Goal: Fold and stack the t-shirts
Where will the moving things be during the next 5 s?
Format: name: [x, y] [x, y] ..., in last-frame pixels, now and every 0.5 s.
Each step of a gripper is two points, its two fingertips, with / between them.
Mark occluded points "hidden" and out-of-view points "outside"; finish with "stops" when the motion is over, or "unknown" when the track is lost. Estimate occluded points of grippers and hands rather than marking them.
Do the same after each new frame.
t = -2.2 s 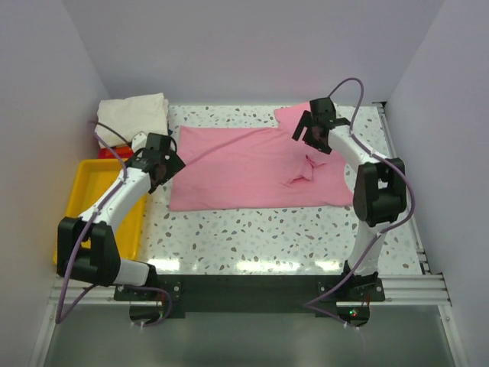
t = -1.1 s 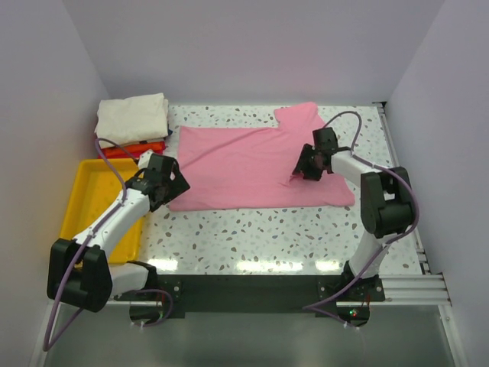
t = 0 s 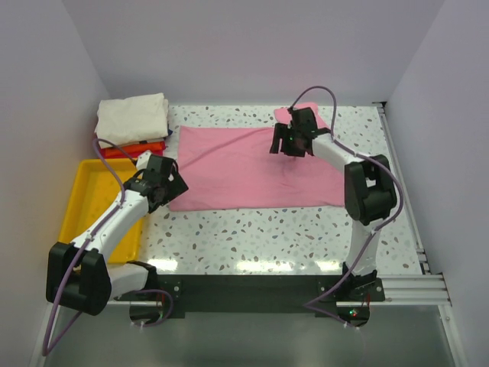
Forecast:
pink t-shirt: [262, 166] [262, 166] [262, 166] [262, 166] [262, 166] [262, 166] [262, 166] [262, 166] [262, 166] [268, 182] [273, 197]
robot's left gripper: [158, 204]/[181, 190] [160, 203]/[183, 189] [160, 206]/[183, 192] [160, 206]/[183, 193] [160, 207]/[183, 193] [161, 207]/[184, 194] [163, 206]/[185, 193] [168, 203]/[191, 191] [181, 194]/[203, 184] [183, 201]/[204, 192] [182, 232]/[204, 221]
robot's right gripper: [271, 151]/[288, 153] [277, 152]/[289, 151] [284, 165]/[295, 164] [290, 162]/[290, 162] [285, 161]/[285, 161] [281, 161]/[281, 161] [274, 160]/[281, 160] [269, 145]/[291, 145] [297, 160]/[318, 166] [303, 178]/[325, 186] [309, 202]/[332, 211]

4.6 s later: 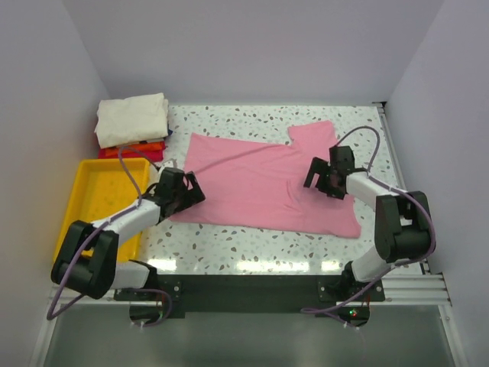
pink t-shirt: [270, 185] [274, 199] [273, 208] stops
robot's left gripper: [181, 208]/[203, 198] [183, 235]/[205, 223] [181, 245]/[203, 231] [177, 203]/[202, 191] [174, 160]/[193, 152] [177, 163]/[187, 159] [184, 162]/[184, 162] [181, 161]/[181, 161] [182, 156]/[182, 156] stops
robot's right gripper: [305, 185]/[328, 194] [310, 202]/[333, 211] [312, 197]/[335, 206] [314, 190]/[338, 198] [314, 190]/[339, 198] [314, 190]/[339, 197] [314, 190]/[338, 198] [313, 192]/[337, 199] [313, 156]/[337, 164] [307, 129]/[326, 132] [308, 136]/[322, 137]

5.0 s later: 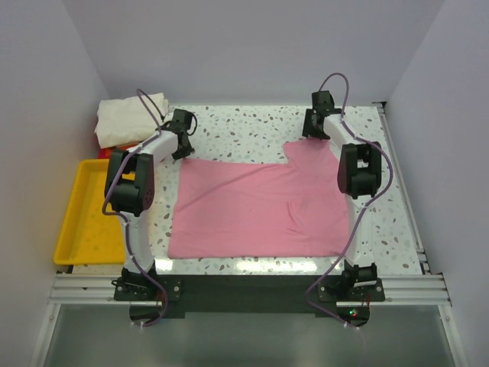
pink t-shirt: [270, 206] [270, 206] [271, 206] [271, 211] [269, 217] [269, 221] stops
robot's left gripper: [182, 156]/[182, 156] [182, 156]/[182, 156] [181, 160]/[181, 160] [177, 170]/[177, 170] [173, 181]/[173, 181] [172, 192]/[172, 192] [172, 204]/[172, 204] [157, 219]/[178, 204] [178, 208]/[201, 197] [184, 211]/[207, 202] [183, 212]/[206, 204]
robot's right gripper: [308, 136]/[321, 137] [315, 137]/[315, 137] [327, 135]/[328, 135] [340, 154]/[341, 154] [349, 174]/[349, 174] [351, 193]/[351, 193] [341, 218]/[341, 218] [327, 224]/[348, 232] [309, 209]/[335, 215] [300, 215]/[323, 218] [313, 218]/[315, 218]

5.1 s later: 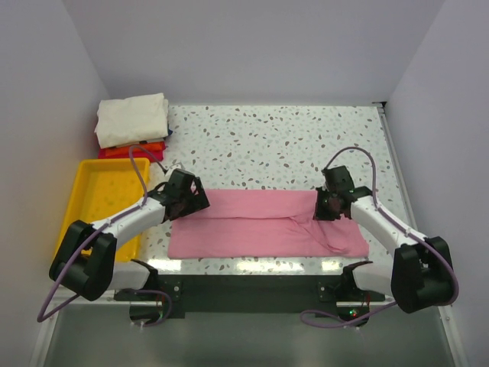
pink t-shirt: [268, 222] [268, 222] [268, 222] [268, 222] [268, 222] [264, 210] [256, 182] stops
robot's left gripper: [183, 212]/[206, 204] [182, 212]/[206, 204] [182, 213]/[205, 204] [181, 214]/[205, 205] [181, 213]/[204, 205] [183, 211]/[207, 203] [201, 217]/[224, 209] [247, 243]/[270, 241] [249, 252]/[274, 254] [235, 236]/[261, 238] [206, 248]/[230, 245]
robot's right gripper: [314, 217]/[315, 217] [305, 229]/[305, 229] [297, 238]/[298, 238] [284, 235]/[303, 240] [293, 224]/[316, 231] [293, 201]/[316, 210] [272, 146]/[292, 151] [248, 130]/[267, 132] [246, 129]/[264, 132] [256, 113]/[277, 113] [292, 182]/[311, 189]

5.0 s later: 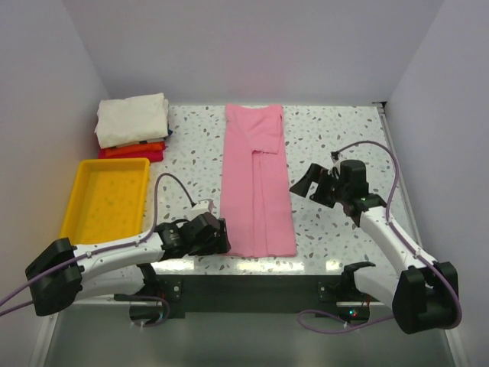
pink t-shirt: [258, 182] [258, 182] [258, 182] [258, 182] [258, 182] [258, 182] [257, 177] [256, 167] [256, 158] [256, 154] [256, 153]
robot's left gripper: [207, 248]/[229, 246] [220, 250]/[224, 249] [224, 251]/[224, 251] [225, 251]/[225, 251] [225, 251]/[225, 251] [225, 252]/[225, 252] [230, 247]/[230, 247] [234, 206]/[234, 206] [229, 175]/[230, 175] [228, 155]/[228, 155] [227, 152]/[227, 152]
robot's right gripper: [291, 188]/[309, 196] [290, 197]/[308, 203] [288, 214]/[308, 217] [289, 244]/[306, 247] [289, 251]/[298, 252] [290, 254]/[291, 254] [287, 240]/[287, 240] [282, 204]/[282, 204] [280, 173]/[280, 173] [281, 155]/[281, 156] [281, 152]/[281, 152]

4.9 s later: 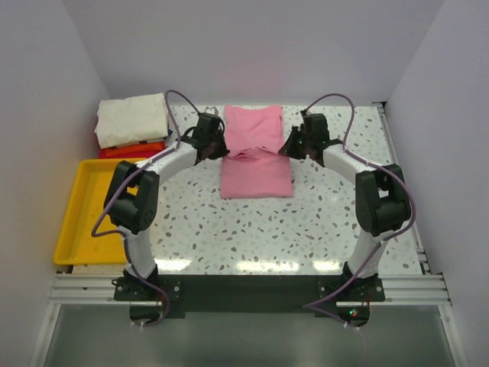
pink t-shirt: [256, 153] [256, 152] [256, 152] [256, 152] [256, 152] [256, 152] [256, 152] [256, 153] [257, 164] [258, 193] [260, 201]
robot's left gripper: [227, 152]/[227, 152] [227, 152]/[228, 152] [215, 152]/[237, 147] [209, 173]/[230, 167] [217, 194]/[230, 191] [225, 196]/[225, 196] [224, 196]/[224, 196] [223, 196]/[223, 196] [223, 211]/[223, 211] [224, 248]/[224, 248] [220, 252]/[220, 252]
robot's right gripper: [281, 152]/[281, 152] [281, 151]/[281, 152] [273, 145]/[292, 152] [278, 163]/[298, 170] [280, 186]/[298, 195] [279, 185]/[297, 194] [281, 187]/[293, 193] [284, 189]/[288, 191] [288, 204]/[289, 205] [290, 241]/[291, 241] [296, 248]/[297, 249]

